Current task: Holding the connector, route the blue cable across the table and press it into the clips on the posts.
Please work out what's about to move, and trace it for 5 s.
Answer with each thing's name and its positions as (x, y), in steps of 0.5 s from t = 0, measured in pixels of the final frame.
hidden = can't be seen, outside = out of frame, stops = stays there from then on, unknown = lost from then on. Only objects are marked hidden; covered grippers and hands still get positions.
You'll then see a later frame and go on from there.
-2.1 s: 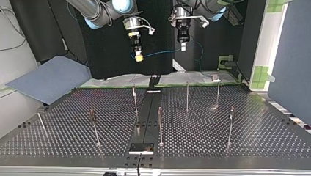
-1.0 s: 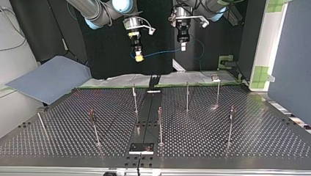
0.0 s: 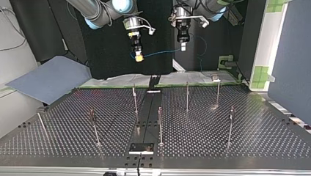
blue cable with connector: (178, 50) (178, 49) (178, 48) (179, 47) (180, 43) (182, 46) (184, 54) (188, 61) (193, 67) (199, 74) (206, 81)
robot's left gripper: (183, 50) (183, 49) (183, 49) (183, 49) (184, 46) (193, 43) (199, 53) (205, 60) (217, 67) (233, 75) (230, 89)
robot's right gripper: (140, 58) (140, 58) (140, 58) (141, 53) (143, 50) (150, 60) (151, 69) (157, 73) (166, 77) (170, 85) (179, 91)

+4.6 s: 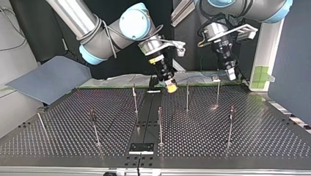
blue cable with connector: (200, 75) (207, 83) (211, 87) (211, 90) (213, 91) (223, 95) (232, 101) (239, 108) (238, 110) (234, 109) (230, 112)
robot's left gripper: (233, 78) (230, 90) (228, 91) (220, 94) (222, 93) (238, 99) (262, 108) (276, 115) (277, 123) (265, 129) (261, 126)
robot's right gripper: (172, 86) (180, 93) (184, 103) (192, 105) (193, 107) (191, 108) (194, 106) (193, 110) (191, 114) (184, 117) (180, 117)

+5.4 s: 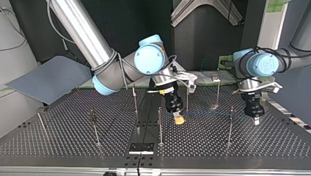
blue cable with connector: (227, 114) (228, 114) (227, 109) (226, 109) (225, 109) (224, 110) (223, 110) (222, 110) (221, 110) (221, 109) (219, 101)
robot's left gripper: (258, 124) (260, 121) (255, 111) (247, 101) (236, 96) (231, 101) (227, 108) (218, 119) (215, 119) (216, 118) (219, 108)

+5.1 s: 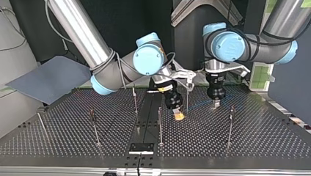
blue cable with connector: (219, 99) (217, 94) (216, 91) (214, 91) (212, 91) (211, 92) (211, 93) (211, 95) (210, 98) (210, 97) (210, 95)
robot's left gripper: (218, 106) (212, 94) (205, 87) (204, 86) (201, 82) (200, 86) (198, 88) (201, 94) (204, 99) (206, 97) (205, 91)
robot's right gripper: (180, 113) (180, 103) (175, 91) (169, 85) (167, 86) (167, 86) (166, 89) (162, 91) (159, 93) stops

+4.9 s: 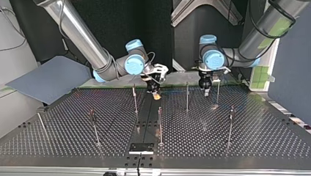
robot's left gripper: (205, 92) (199, 83) (194, 80) (187, 76) (178, 76) (174, 84) (172, 88) (173, 92) (174, 93) (173, 92) (171, 93)
robot's right gripper: (158, 94) (154, 94) (154, 93) (152, 94) (151, 94) (150, 94) (149, 95) stops

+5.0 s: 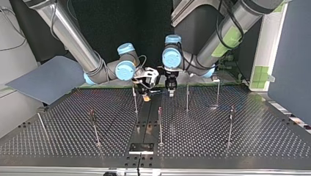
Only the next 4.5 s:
blue cable with connector: (205, 98) (205, 98) (205, 98) (204, 98) (203, 97) (200, 98) (199, 99) (199, 102) (197, 105) (195, 106)
robot's left gripper: (171, 93) (170, 96) (172, 96) (173, 99) (174, 101) (178, 106) (173, 109) (177, 116) (177, 124) (179, 127)
robot's right gripper: (148, 96) (148, 96) (148, 98) (146, 101) (142, 101) (135, 108) (133, 109) (133, 109) (127, 112) (122, 116)

